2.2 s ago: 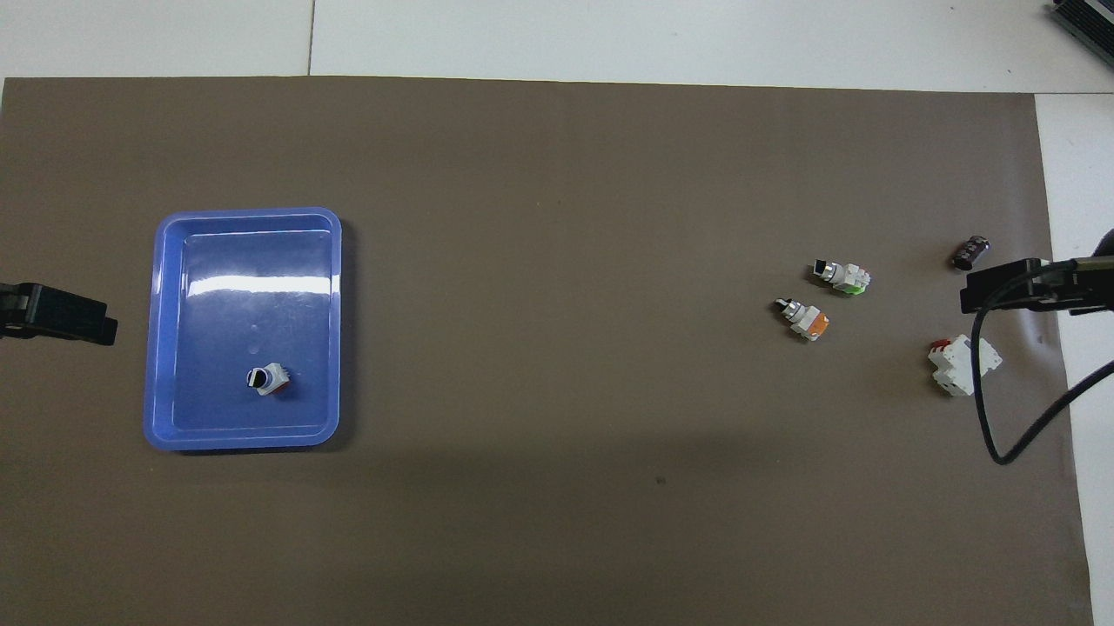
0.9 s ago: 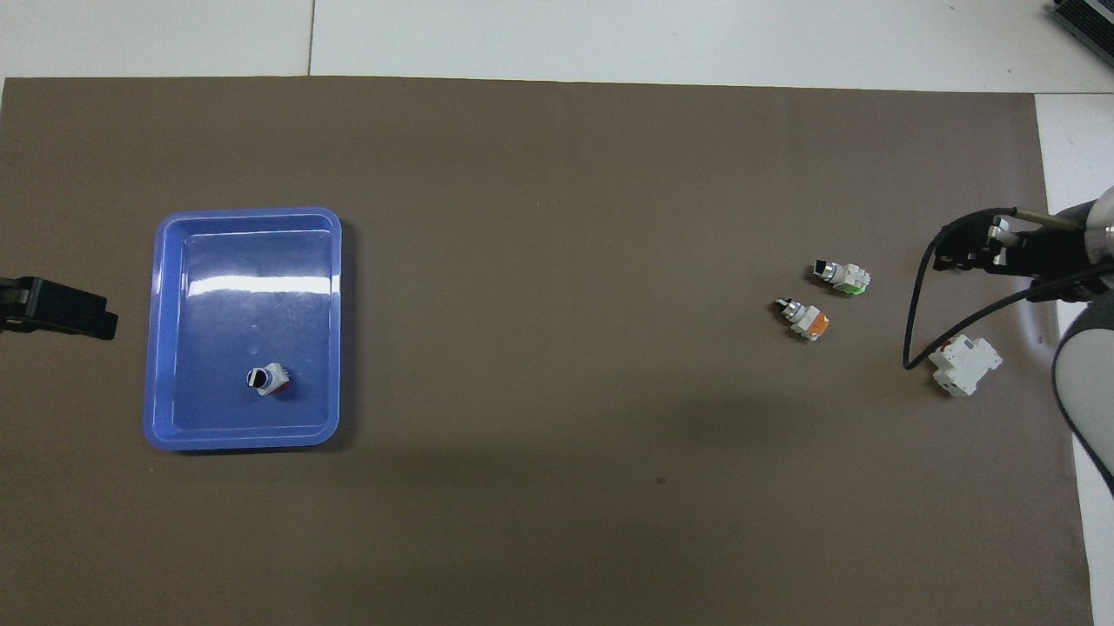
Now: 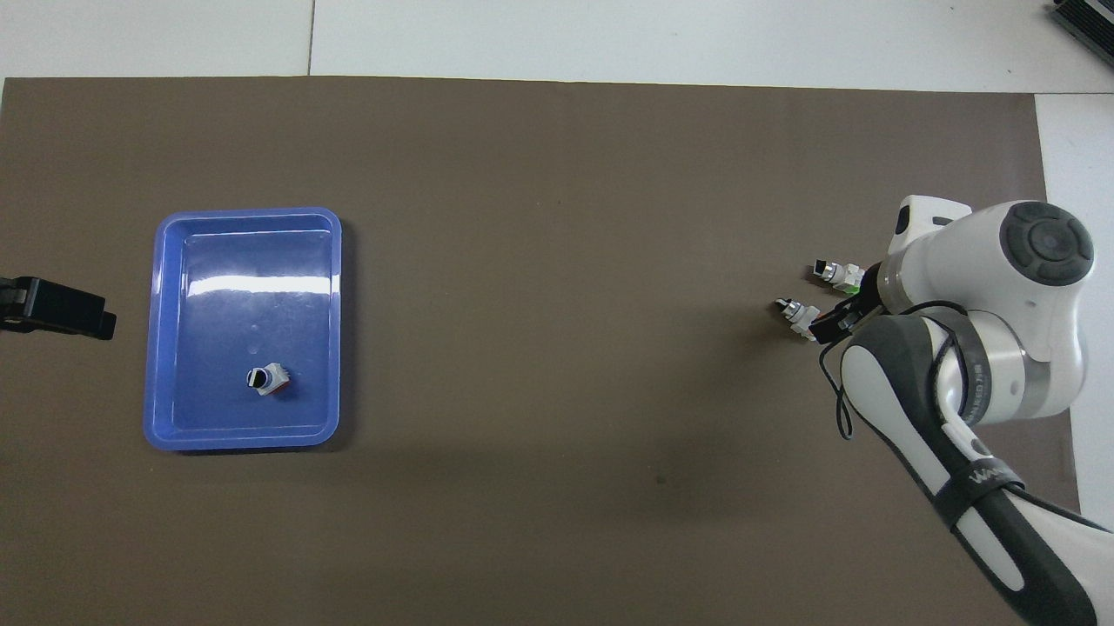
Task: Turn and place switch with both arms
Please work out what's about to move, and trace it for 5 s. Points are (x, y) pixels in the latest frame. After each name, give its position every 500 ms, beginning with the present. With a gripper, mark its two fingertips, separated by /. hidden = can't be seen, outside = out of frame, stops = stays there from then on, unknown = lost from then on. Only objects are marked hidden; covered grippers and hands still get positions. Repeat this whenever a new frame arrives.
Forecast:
white and orange rotary switch: (802, 318) (802, 318) (802, 318) (802, 323) (775, 312) (679, 302) (573, 330) (496, 371) (463, 399) (455, 414) (450, 405)
robot's left gripper: (101, 326)/outside (101, 326)/outside (101, 326)/outside (101, 326)/outside (101, 326)/outside (102, 326)/outside (131, 322)/(29, 321) (251, 316)/(176, 343) (323, 331)/(287, 370) (351, 328)/(325, 383) (378, 328)/(358, 385)
robot's right gripper: (871, 288)/(819, 324) (836, 307)/(799, 352) (820, 310)/(795, 345) (818, 319)/(803, 340) (799, 312)/(790, 336) (685, 294)/(679, 325) (582, 321)/(576, 355) (504, 349)/(496, 387) (484, 384)/(477, 429) (475, 397)/(469, 442) (469, 387)/(462, 431)

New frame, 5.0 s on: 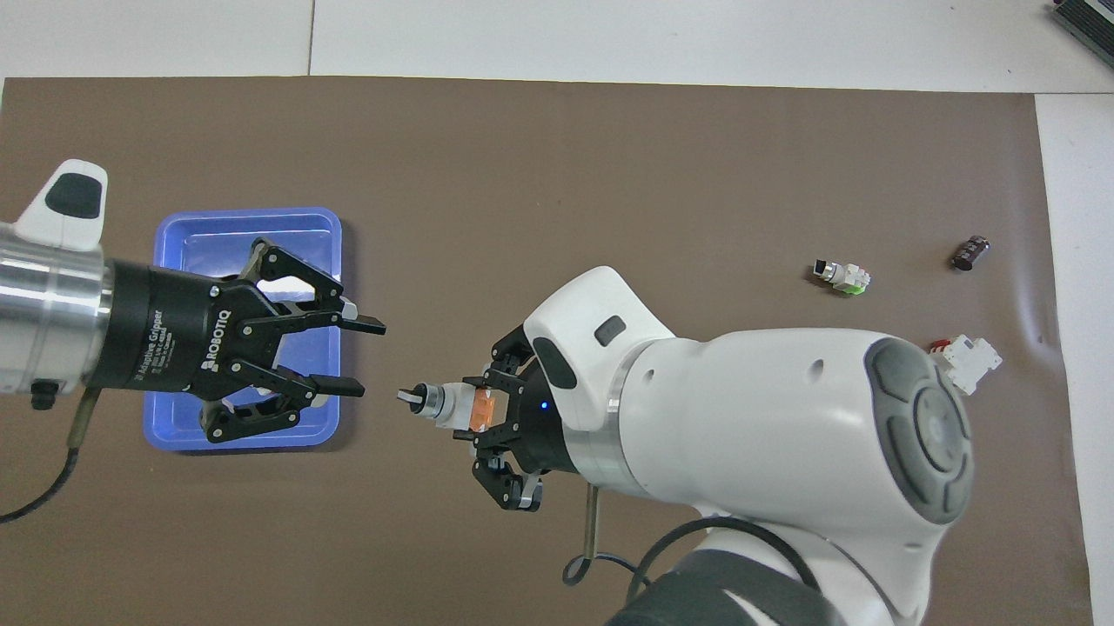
white and orange rotary switch: (451, 405) (439, 405) (437, 402) (437, 400) (437, 397) (437, 395) (437, 395) (436, 401) (431, 415) (422, 426) (418, 432)
robot's left gripper: (375, 326)/(355, 383) (400, 344)/(381, 401) (403, 362)/(385, 412) (398, 359)/(385, 397) (396, 363)/(387, 392) (395, 372)/(389, 391) (395, 375)/(391, 385) (396, 380)/(390, 388) (390, 398)/(384, 399) (380, 412)/(374, 410) (375, 422)/(370, 417)
robot's right gripper: (470, 387)/(463, 432) (457, 387)/(449, 432) (456, 383)/(447, 428) (456, 382)/(447, 427) (457, 379)/(448, 424) (458, 377)/(448, 422) (459, 376)/(449, 421) (458, 381)/(448, 426) (451, 394)/(442, 440) (441, 404)/(432, 450) (437, 411)/(429, 457)

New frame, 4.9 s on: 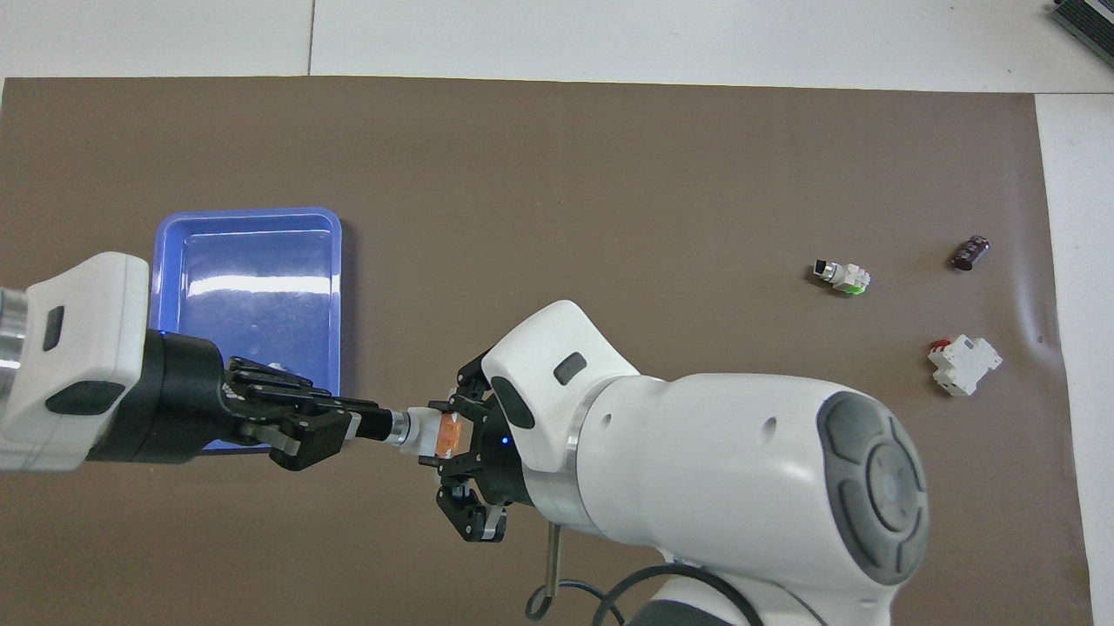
white and orange rotary switch: (418, 431) (418, 433) (415, 439) (395, 451) (340, 412) (305, 351) (292, 324) (272, 326) (282, 360) (288, 352) (297, 353)
robot's left gripper: (376, 421)/(370, 416) (375, 424)/(369, 419) (374, 424)/(369, 418) (355, 452)/(350, 445) (307, 411)/(301, 405) (276, 352)/(269, 347) (274, 318)/(268, 314) (251, 312)/(245, 309) (269, 358)/(264, 354) (272, 353)/(266, 349) (290, 363)/(272, 350)
robot's right gripper: (437, 410)/(429, 456) (437, 412)/(428, 458) (436, 413)/(427, 459) (468, 362)/(440, 466) (533, 310)/(499, 405) (667, 240)/(625, 320) (762, 187)/(693, 243) (907, 209)/(821, 236) (1059, 282)/(961, 290) (1076, 310)/(975, 306) (1093, 300)/(992, 292)

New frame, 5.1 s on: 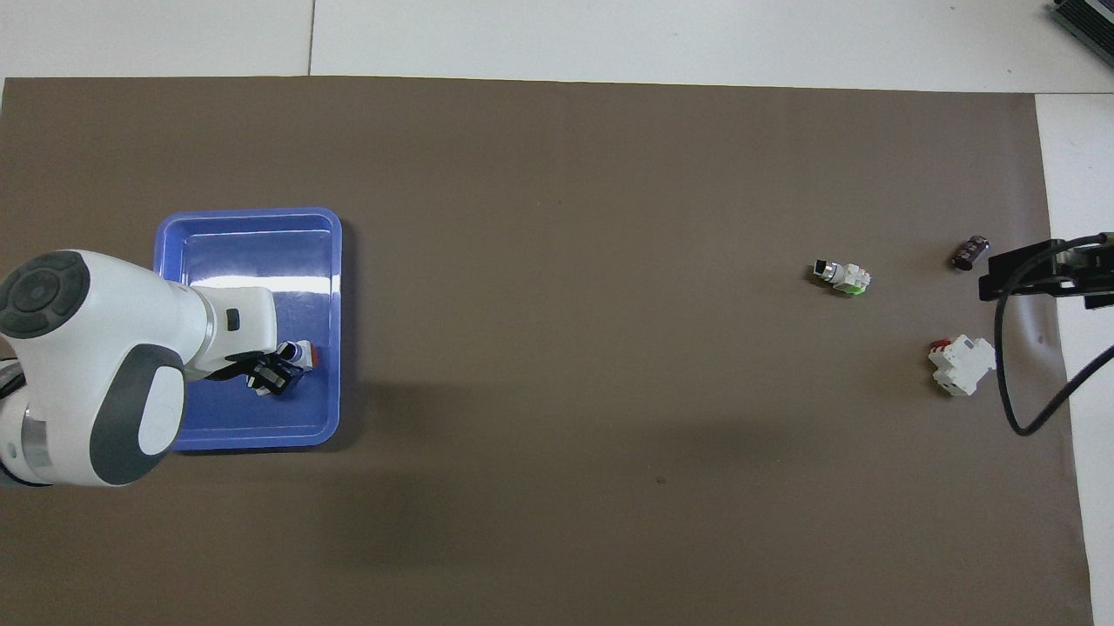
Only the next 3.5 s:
robot's left gripper: (292, 371)/(265, 351) (278, 363)/(213, 336) (222, 322)/(144, 303) (137, 280)/(41, 261) (87, 323)/outside stops
robot's right gripper: (1086, 297)/(986, 289) (1070, 294)/(971, 289) stops

